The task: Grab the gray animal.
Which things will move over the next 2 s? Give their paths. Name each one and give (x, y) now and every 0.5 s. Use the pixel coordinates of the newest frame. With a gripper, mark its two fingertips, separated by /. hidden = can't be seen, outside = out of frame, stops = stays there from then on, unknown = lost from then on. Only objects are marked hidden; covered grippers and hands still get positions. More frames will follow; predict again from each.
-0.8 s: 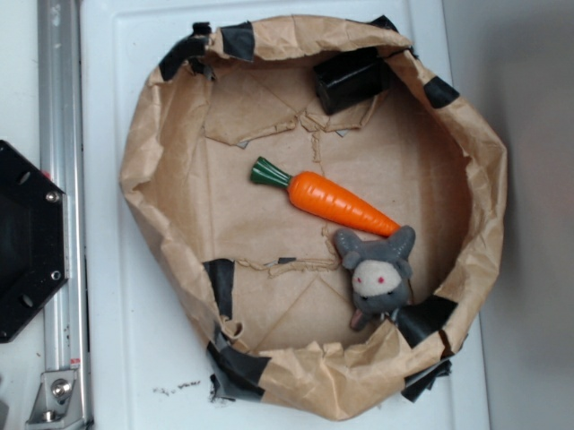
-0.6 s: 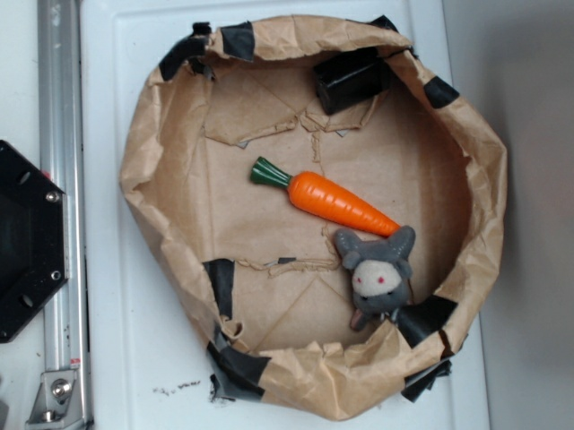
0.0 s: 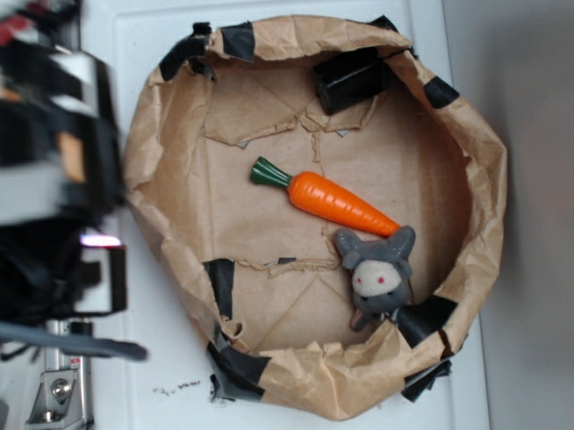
black robot gripper: (91, 86)/(106, 279) (279, 123)/(267, 258) (373, 179)/(315, 288) (405, 213)/(340, 294) (395, 232)/(351, 285)

